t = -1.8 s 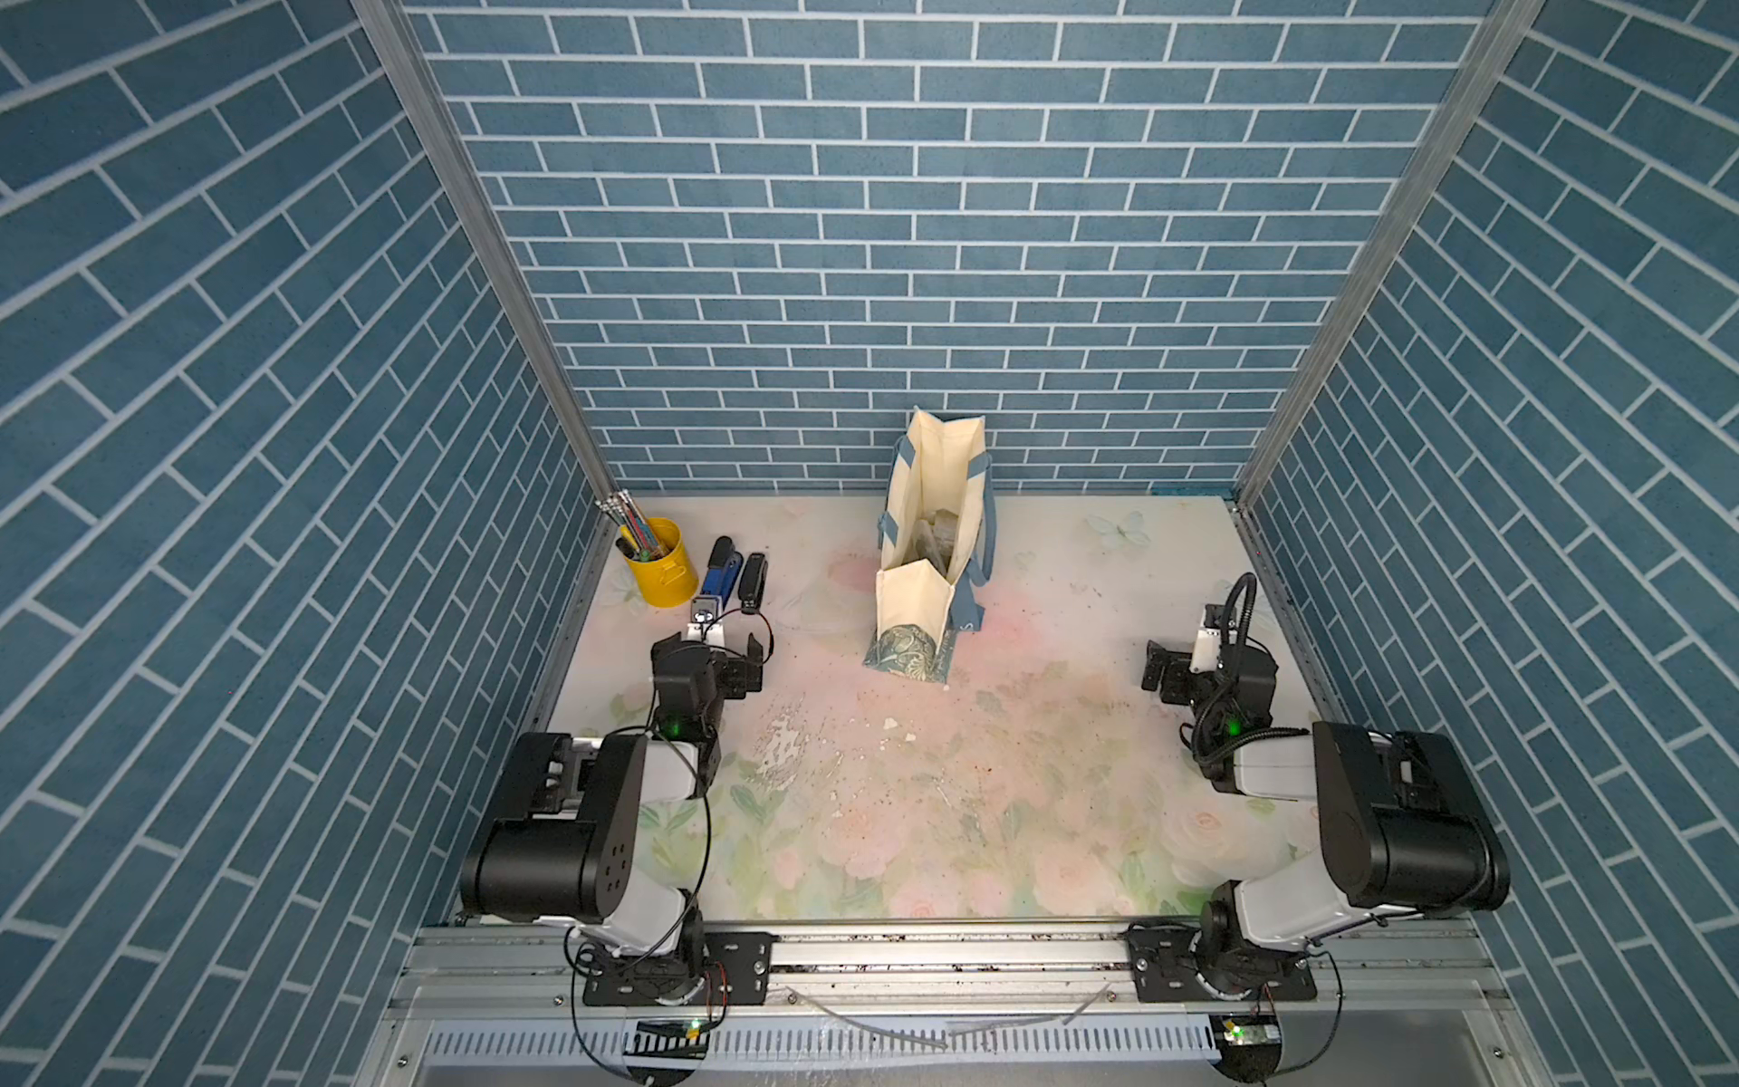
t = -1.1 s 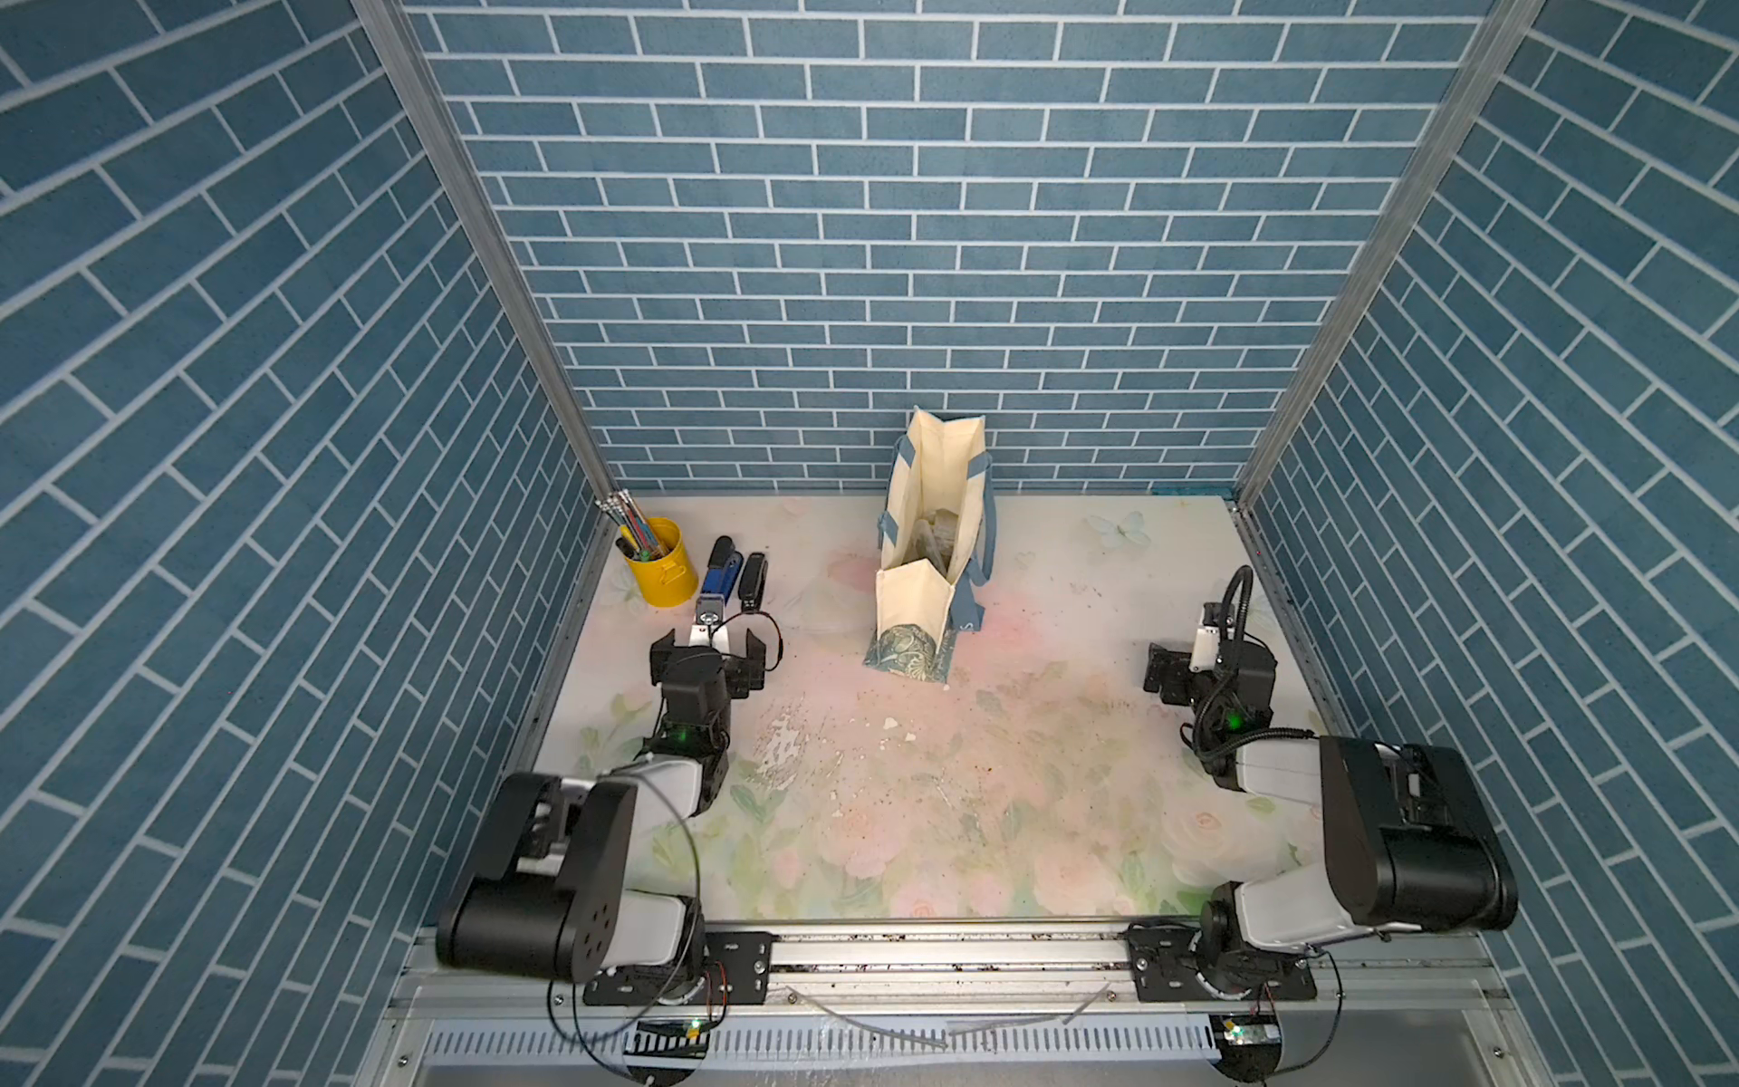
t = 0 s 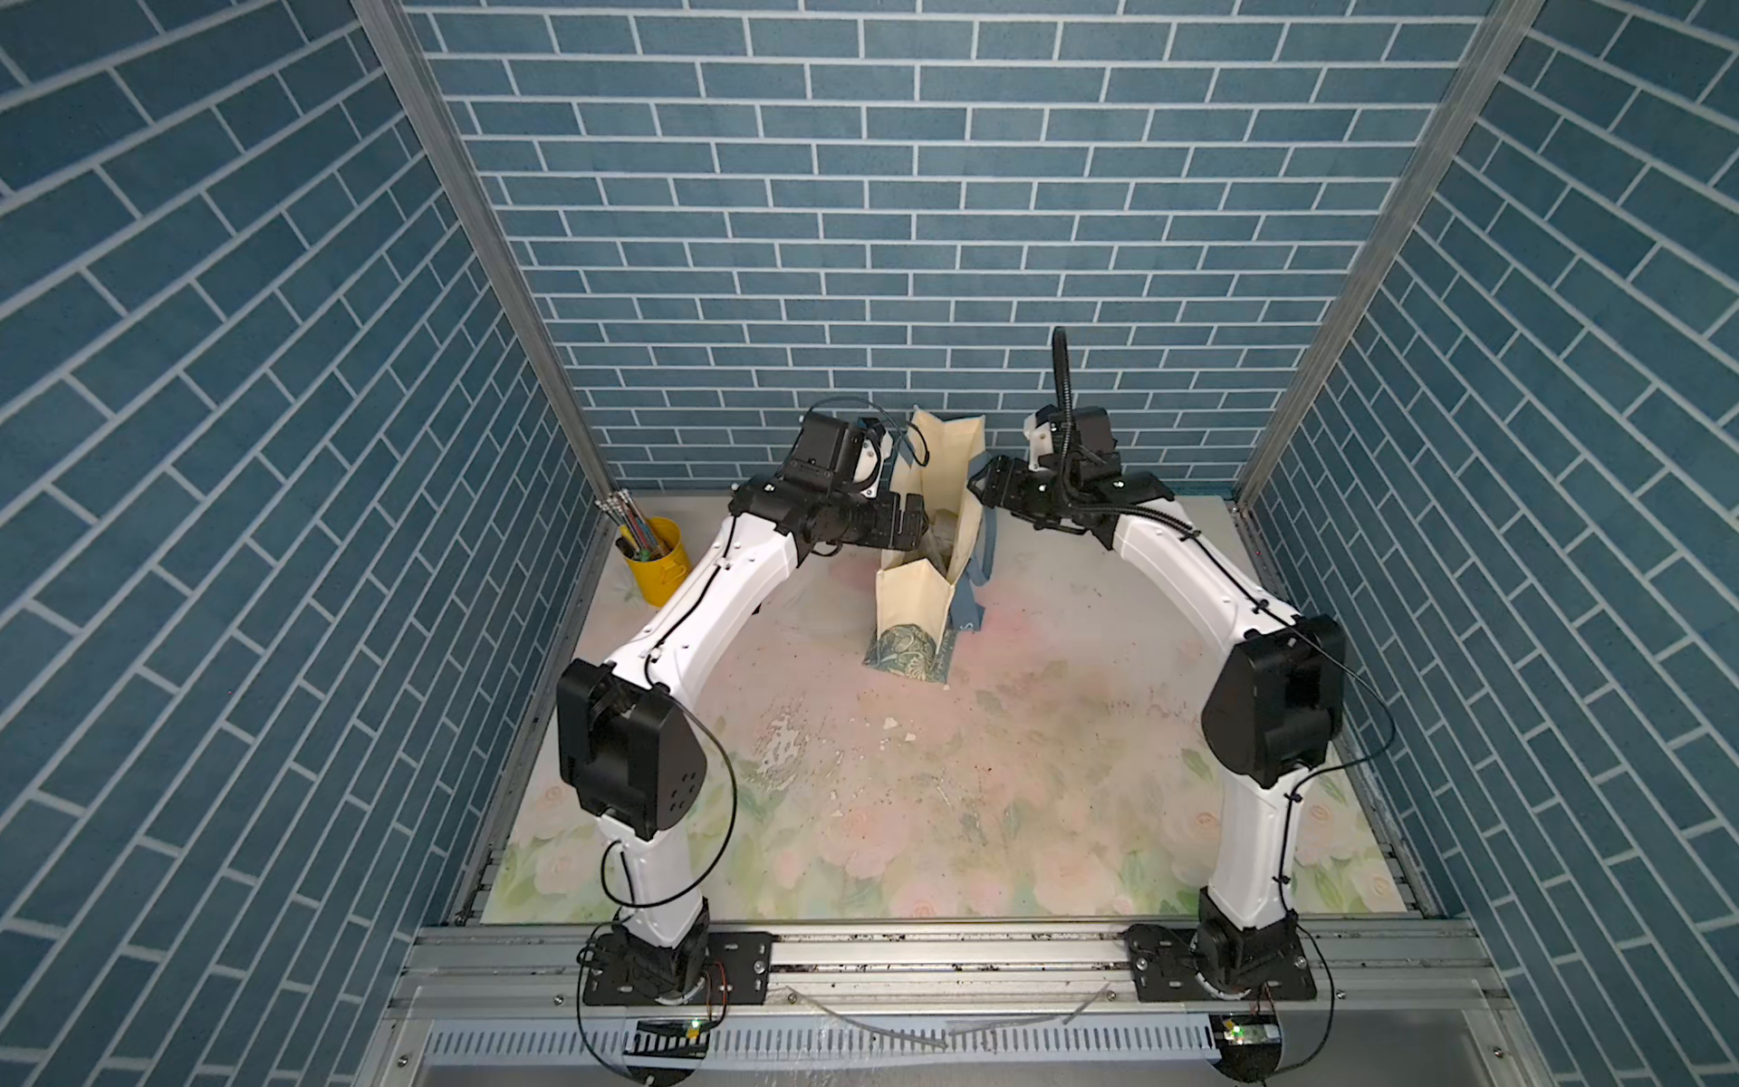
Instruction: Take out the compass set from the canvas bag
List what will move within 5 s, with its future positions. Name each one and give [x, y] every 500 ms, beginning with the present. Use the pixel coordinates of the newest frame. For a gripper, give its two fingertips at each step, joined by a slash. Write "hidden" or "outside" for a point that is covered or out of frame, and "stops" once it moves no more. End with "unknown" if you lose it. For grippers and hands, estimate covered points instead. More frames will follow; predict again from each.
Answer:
cream canvas bag with blue handles: [932, 546] [930, 548] [931, 553] [930, 564] [933, 574] [940, 582] [944, 599] [949, 620] stops
clear case with dark compass: [937, 538] [937, 538] [937, 542] [934, 553] [936, 562] [945, 570] [953, 583] [963, 596] stops
robot's left gripper: [860, 517]/[924, 523] [871, 531]/[908, 530] [886, 529]/[891, 529] [874, 525]/[880, 525] [885, 534]/[890, 536] [890, 535]/[896, 538] [894, 542]/[899, 546] [906, 545]/[911, 550] [898, 531]/[925, 564] [929, 519]/[954, 561] [929, 531]/[931, 533]
robot's right gripper: [968, 485]/[1004, 499] [954, 518]/[969, 524] [964, 527]/[965, 527] [964, 548]/[965, 548] [986, 584]/[988, 585] [997, 609]/[1011, 613] [1021, 580]/[1048, 579] [993, 550]/[1020, 501] [997, 540]/[999, 536] stops

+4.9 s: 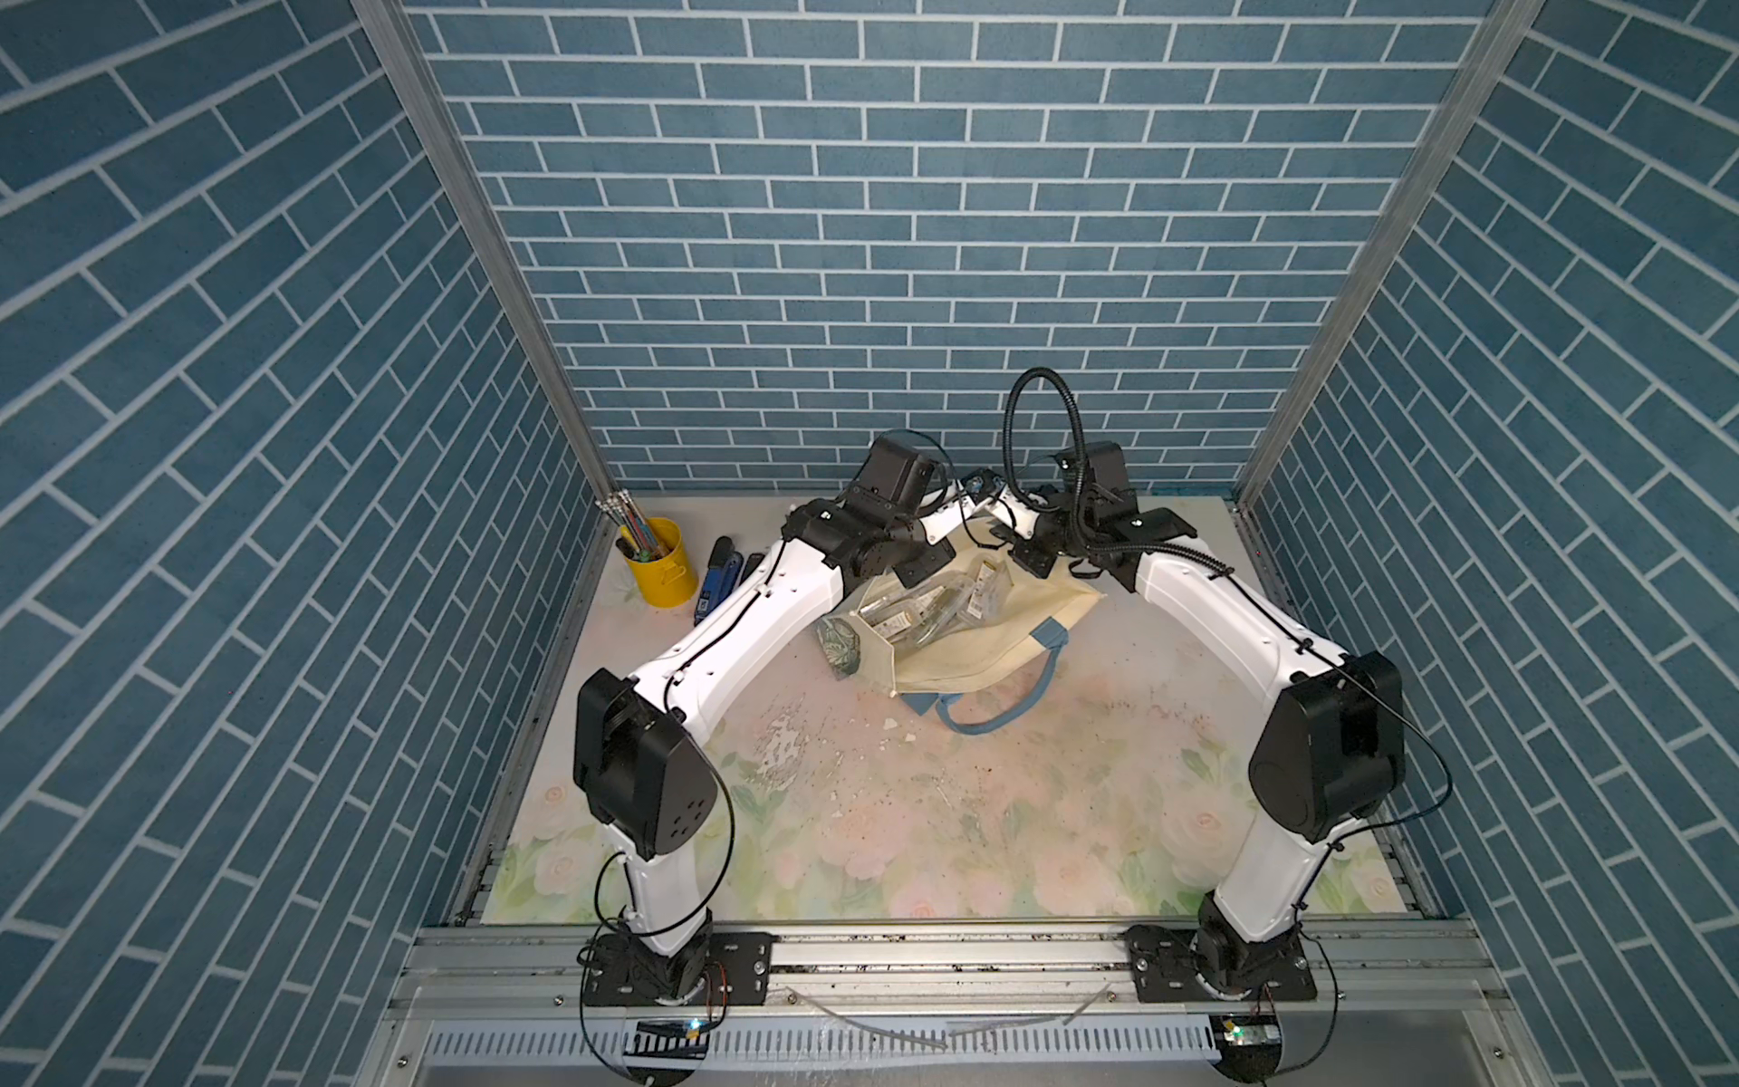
clear case with dark compass: [970, 601] [965, 595] [951, 614] [948, 617] [945, 620] [943, 623] [940, 628] [937, 630] [942, 626] [956, 615] [971, 605]
robot's right gripper: [992, 531]/[993, 527] [1003, 545]/[1023, 523] [960, 606]/[972, 603] [947, 602]/[961, 603] [973, 586]/[991, 588] [931, 643]/[939, 643] [945, 633]/[960, 639] [928, 621]/[947, 632] [928, 616]/[937, 623] [936, 603]/[945, 608] [964, 594]/[974, 596]

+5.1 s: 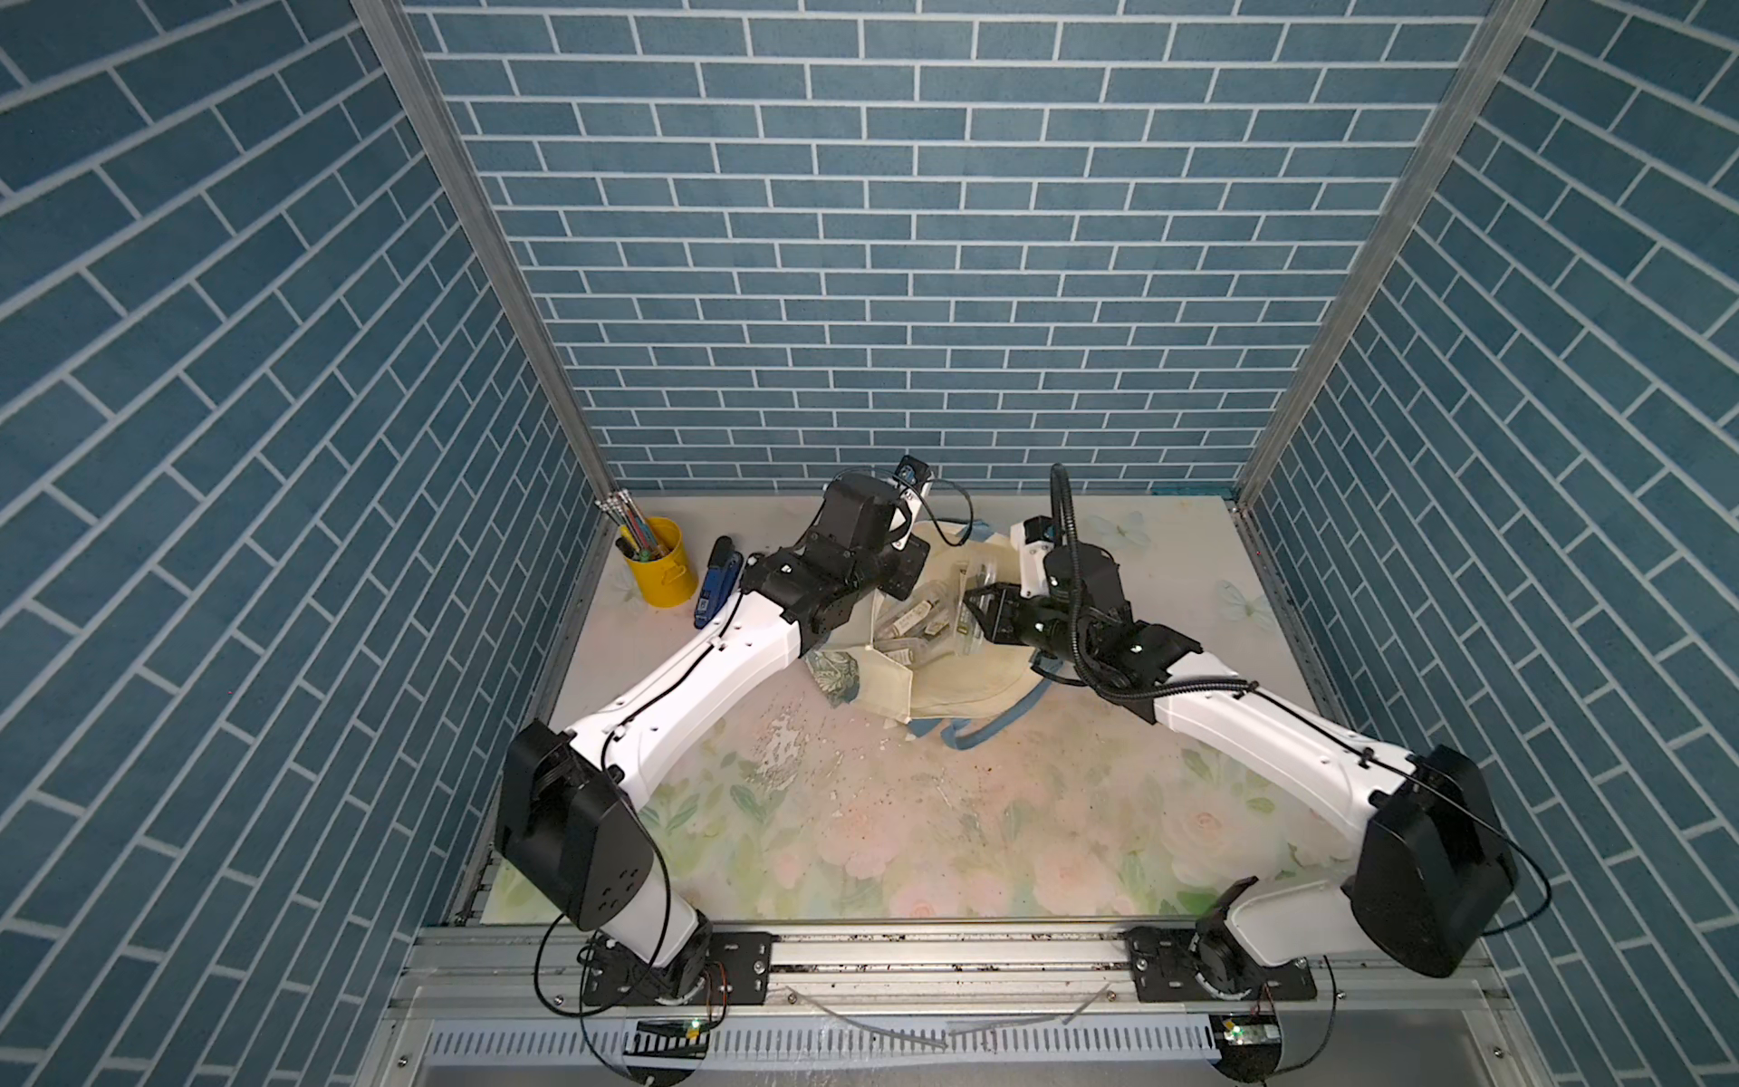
clear case with dark compass: [973, 603] [1092, 554] [1128, 614] [1103, 609] [1103, 618] [1102, 622] [1100, 622] hidden [1100, 620] stops
robot's right gripper: [968, 597]/[978, 598] [1080, 550]/[1092, 549] [1119, 600]/[1129, 603] [1094, 596]/[1103, 599] [1091, 609]/[1108, 616] [1096, 607]/[1117, 614] [1112, 573]/[1135, 574] [961, 620]/[973, 614] [972, 611]/[990, 605] stops

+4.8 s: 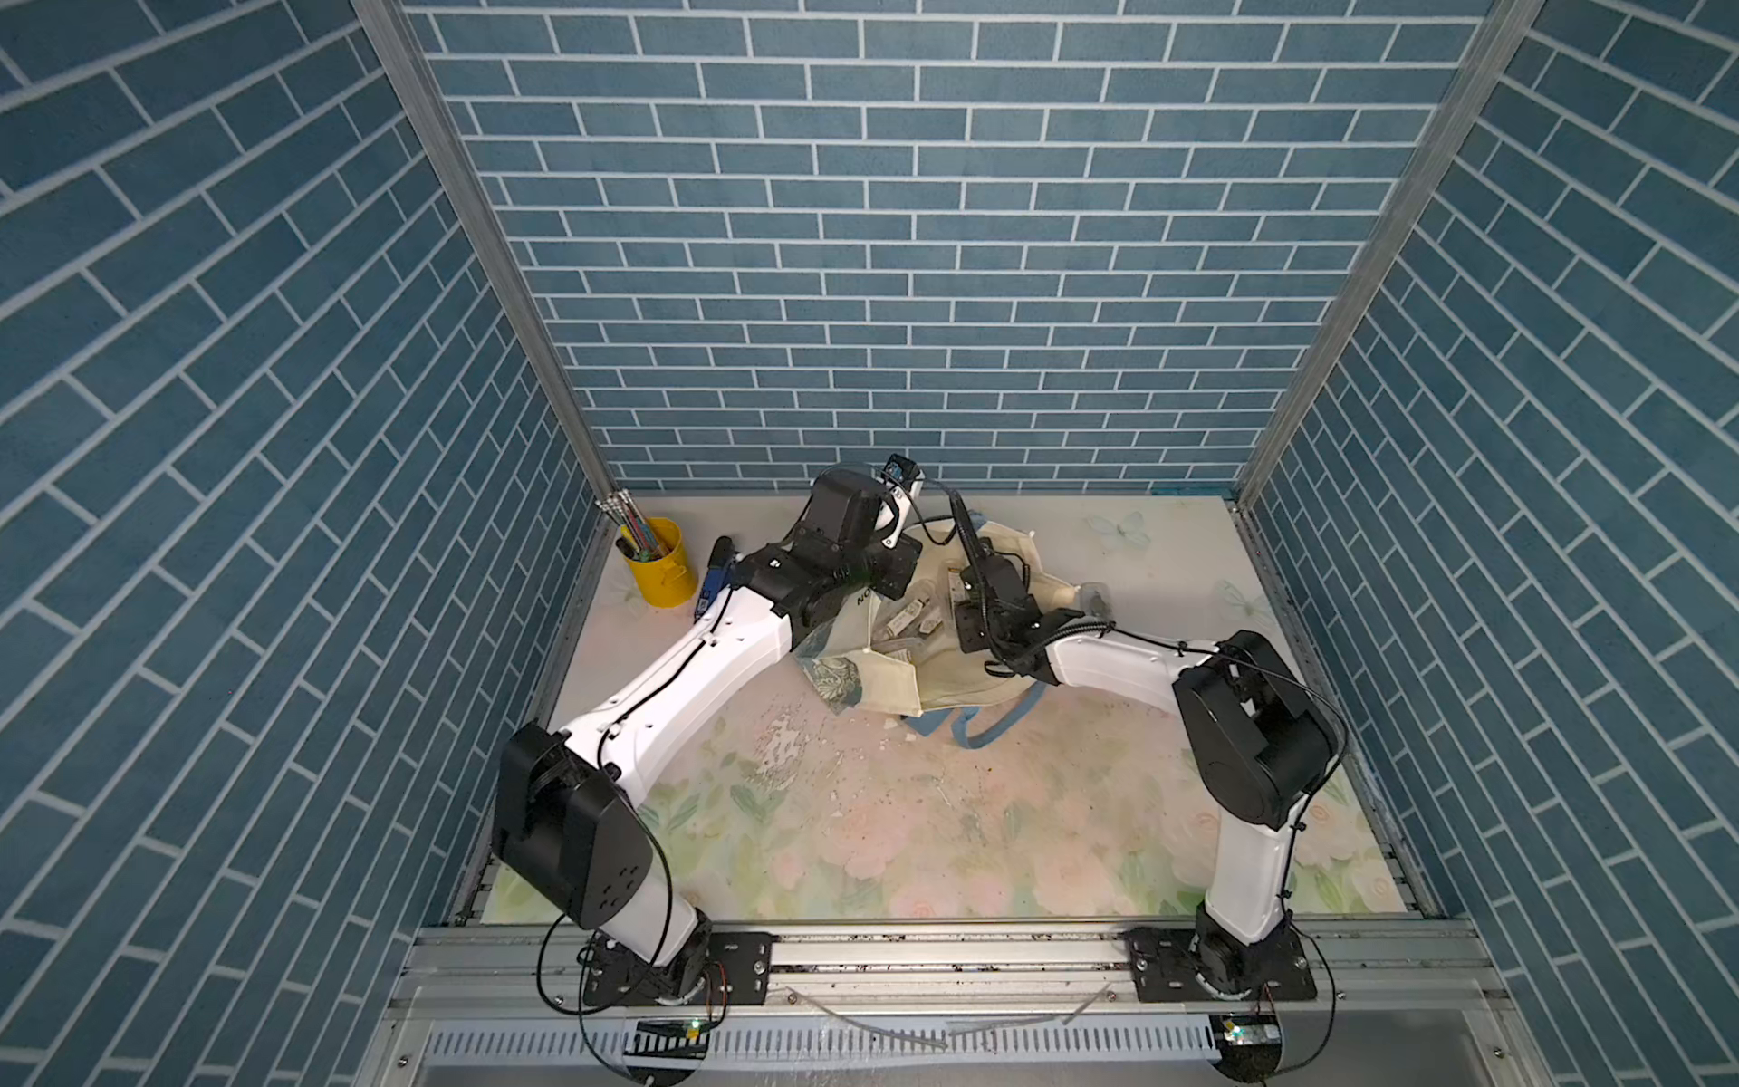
clear compass case with red label: [935, 614] [932, 611] [929, 609] [940, 603] [959, 606] [995, 597] [1082, 540] [1147, 553] [1148, 603] [1141, 614] [1139, 625]
robot's right gripper: [965, 611]/[992, 606] [964, 601]/[978, 599] [959, 595]/[970, 593] [968, 587]/[979, 586] [973, 617]/[984, 615] [1008, 631]/[1019, 629] [1106, 547]/[1118, 545] [1181, 587]/[1190, 592] [1153, 621]/[1160, 627] [1145, 636]/[1158, 647] [1144, 627]/[1163, 643]

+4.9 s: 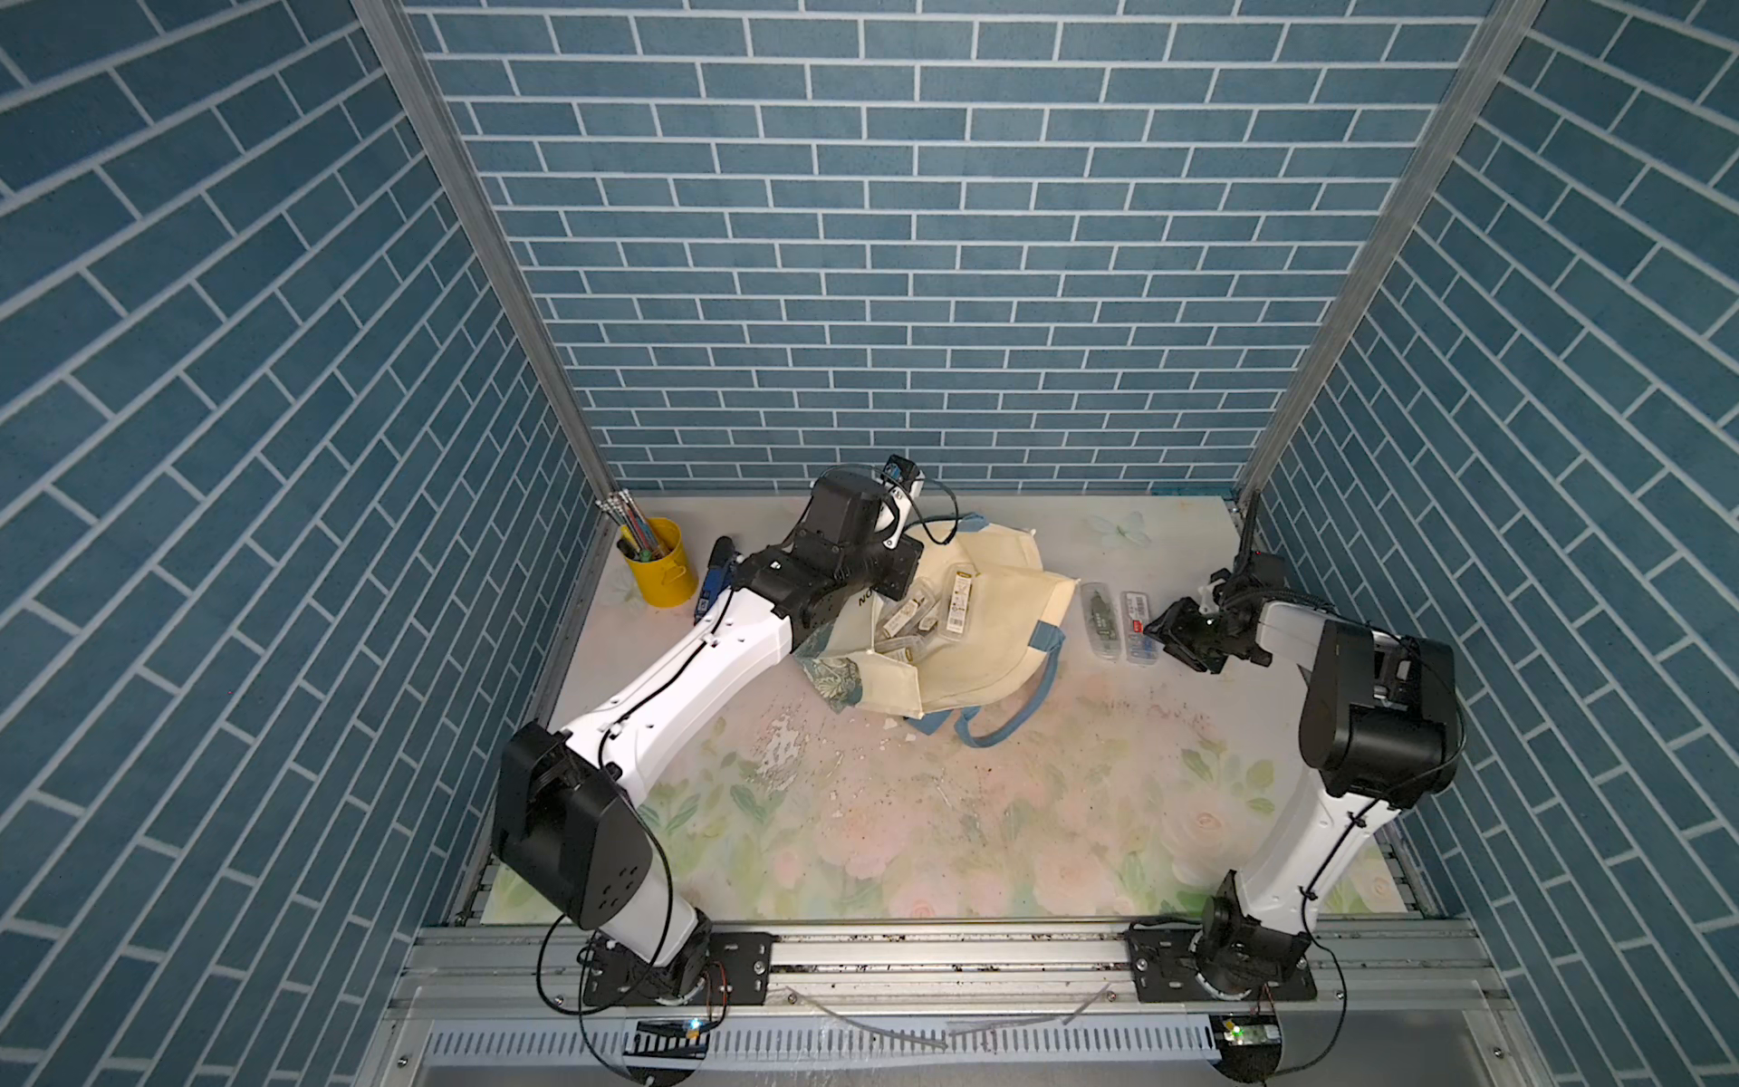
robot's left gripper: [905, 540]/[907, 541] [905, 540]/[907, 541] [905, 540]/[907, 541] [905, 543]/[907, 544] [904, 547]/[906, 548] [870, 545]/[905, 567] [855, 594]/[862, 599] [869, 589]/[874, 593] [873, 590]/[879, 594] stops
robot's right gripper: [1146, 631]/[1165, 648] [1133, 617]/[1148, 630] [1124, 612]/[1137, 623] [1079, 526]/[1104, 524] [986, 562]/[1006, 539] [989, 549]/[991, 547] [987, 550]/[992, 545] [975, 585]/[991, 573] [940, 662]/[956, 656] [959, 632]/[992, 635] [946, 624]/[981, 631]

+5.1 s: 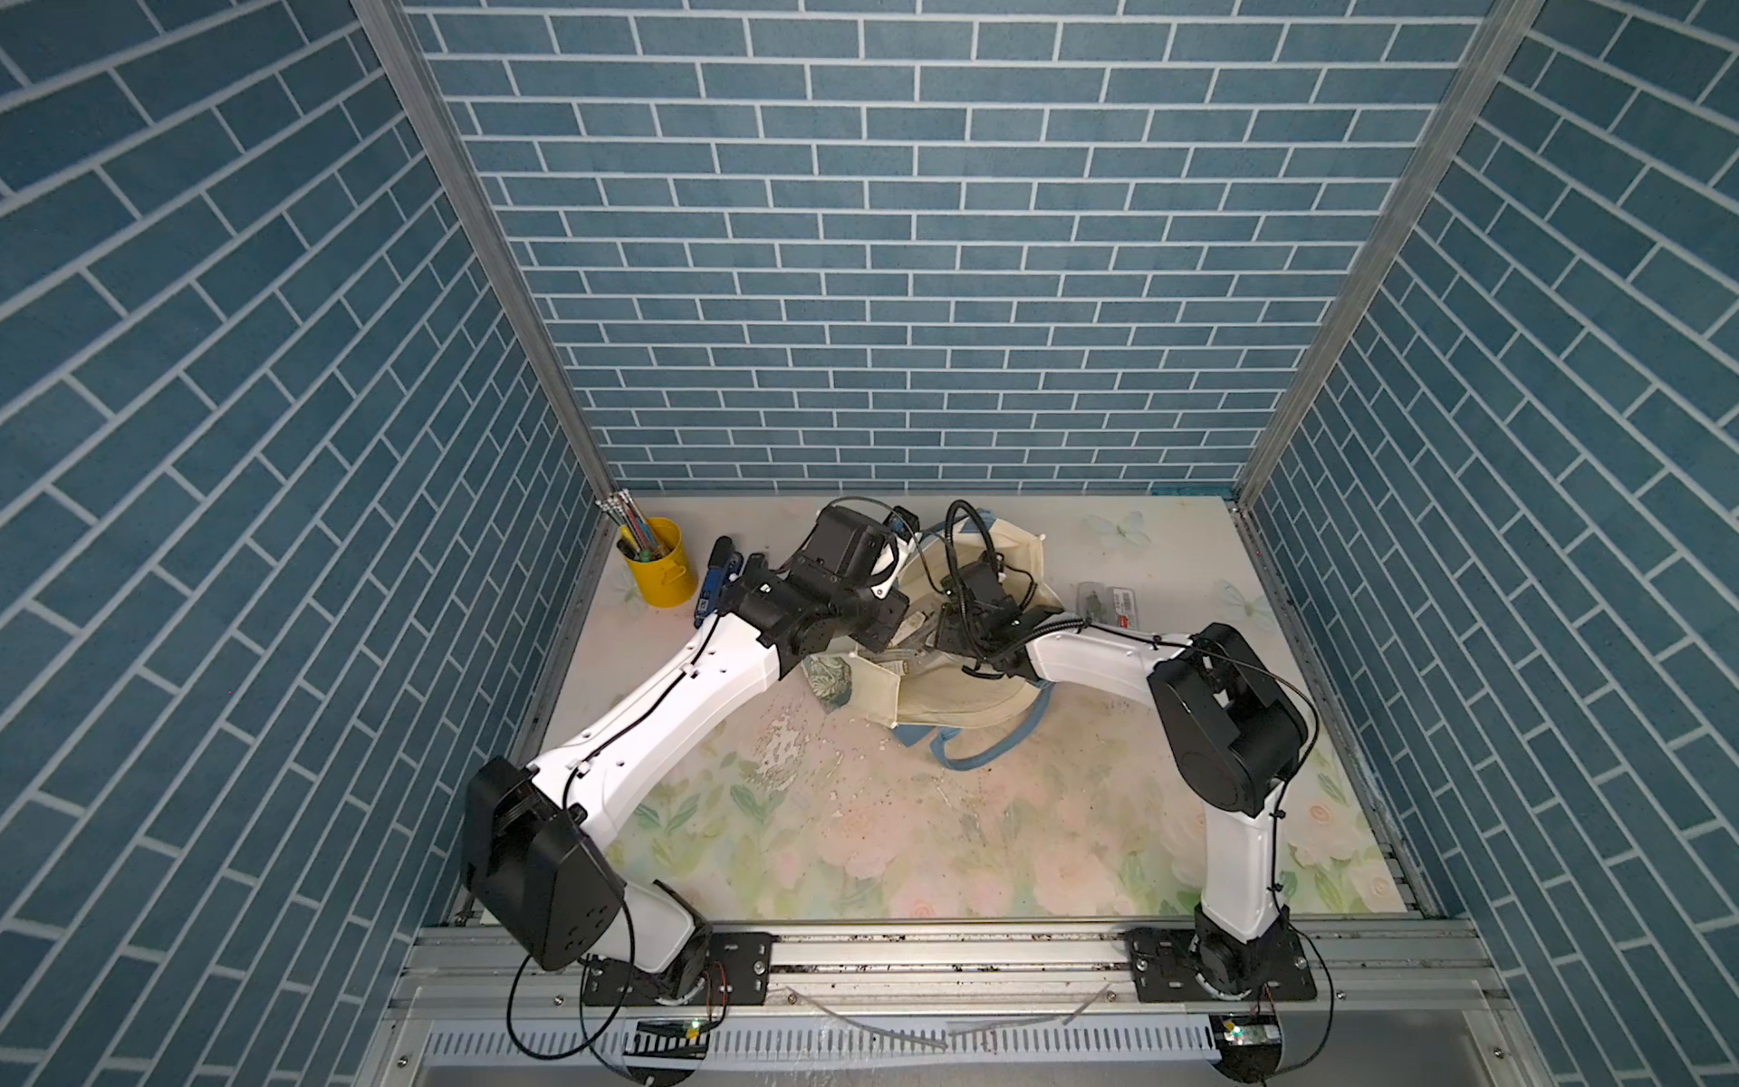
clear compass case with pale insert: hidden hidden hidden [970, 616] [1015, 586] [1105, 525] [1104, 570] [1086, 607] [1081, 620] stops
robot's right gripper: [944, 624]/[979, 631] [946, 626]/[975, 632] [953, 626]/[981, 629] [957, 641]/[987, 639] [986, 632]/[1016, 619] [1103, 543]/[1136, 541] [1092, 587]/[1119, 593] [1058, 614]/[1084, 620] stops

